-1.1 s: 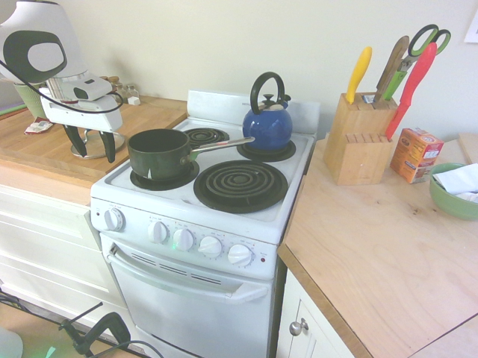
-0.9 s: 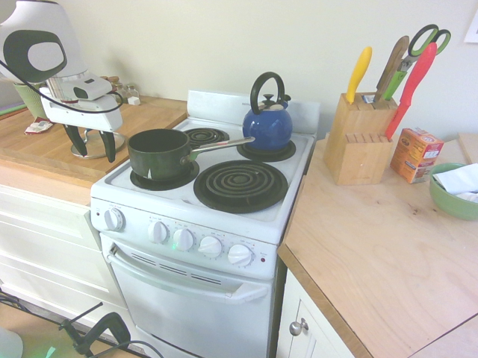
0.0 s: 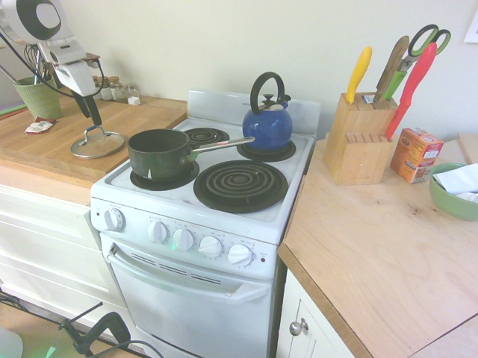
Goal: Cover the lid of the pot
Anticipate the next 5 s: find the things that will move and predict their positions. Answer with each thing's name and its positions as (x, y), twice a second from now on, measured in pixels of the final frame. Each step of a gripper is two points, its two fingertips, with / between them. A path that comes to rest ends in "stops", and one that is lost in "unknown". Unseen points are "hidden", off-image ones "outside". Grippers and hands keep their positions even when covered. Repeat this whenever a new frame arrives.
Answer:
glass pot lid: (98, 144) (98, 144) (98, 144) (98, 144) (99, 144) (99, 122) (110, 104) (140, 123) (160, 134) (165, 135) (161, 133)
gripper: (98, 120)/(89, 114) (99, 135)/(90, 129) (101, 136)/(94, 130) (96, 138)/(92, 135) (95, 137)/(94, 136) (99, 120)/(99, 120) (112, 76)/(112, 76) (145, 114)/(145, 114) (159, 124)/(159, 124) (165, 125)/(165, 125) (160, 123)/(160, 123)

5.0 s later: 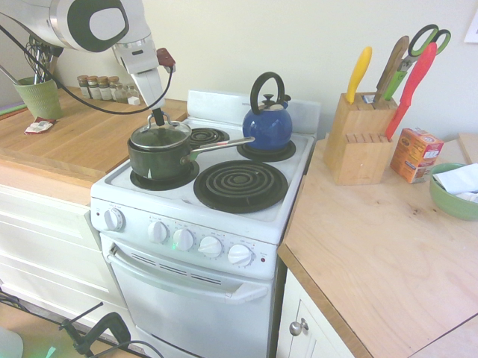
glass pot lid: (161, 133) (156, 134) (151, 138) (152, 133) (153, 127) (155, 131) (157, 136) stops
gripper: (160, 123)/(160, 123) (153, 124)/(153, 124) (151, 129)/(151, 129) (160, 125)/(160, 125) (155, 119)/(155, 119) (159, 123)/(159, 123) (158, 127)/(158, 127) (158, 126)/(158, 126) (157, 121)/(157, 121) (157, 128)/(157, 128) (156, 129)/(156, 129)

